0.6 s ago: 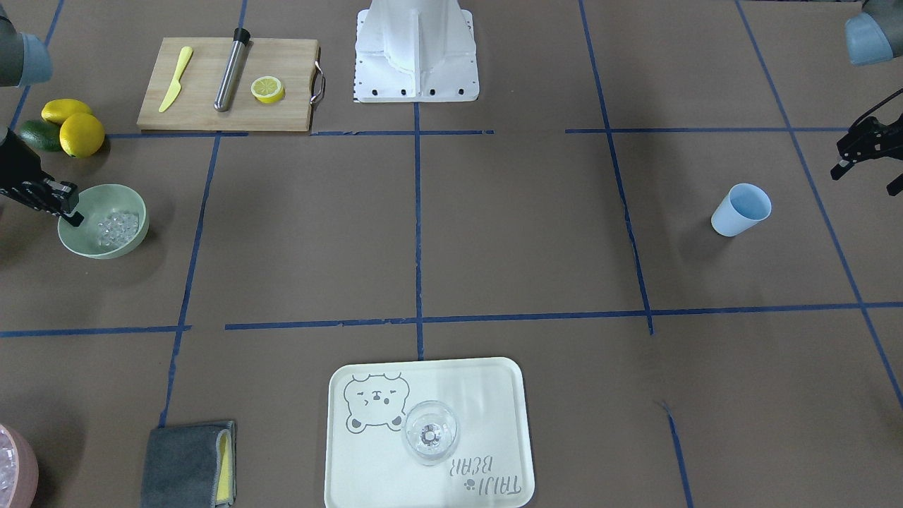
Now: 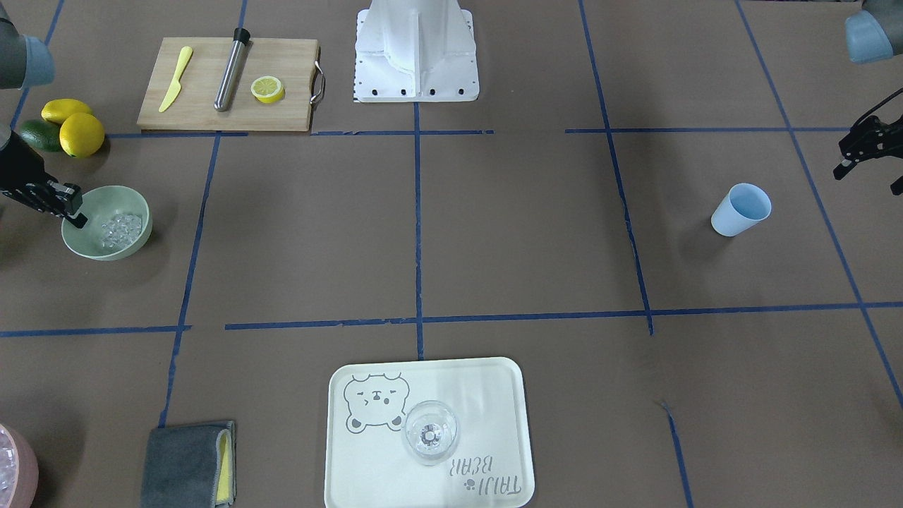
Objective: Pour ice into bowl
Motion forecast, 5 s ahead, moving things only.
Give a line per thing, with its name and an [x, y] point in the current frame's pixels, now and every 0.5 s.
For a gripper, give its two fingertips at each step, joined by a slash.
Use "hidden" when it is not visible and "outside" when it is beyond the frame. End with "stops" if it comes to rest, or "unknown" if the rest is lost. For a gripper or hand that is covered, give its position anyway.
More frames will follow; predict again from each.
robot's left gripper: [891, 191]/[838, 177] [895, 191]/[841, 177] [896, 191]/[841, 177] [895, 192]/[841, 178] outside/[870, 176] outside outside stops
robot's right gripper: [83, 224]/[81, 224] [94, 227]/[92, 227] [111, 228]/[89, 226] [87, 212]/[47, 211] outside outside outside outside outside outside outside

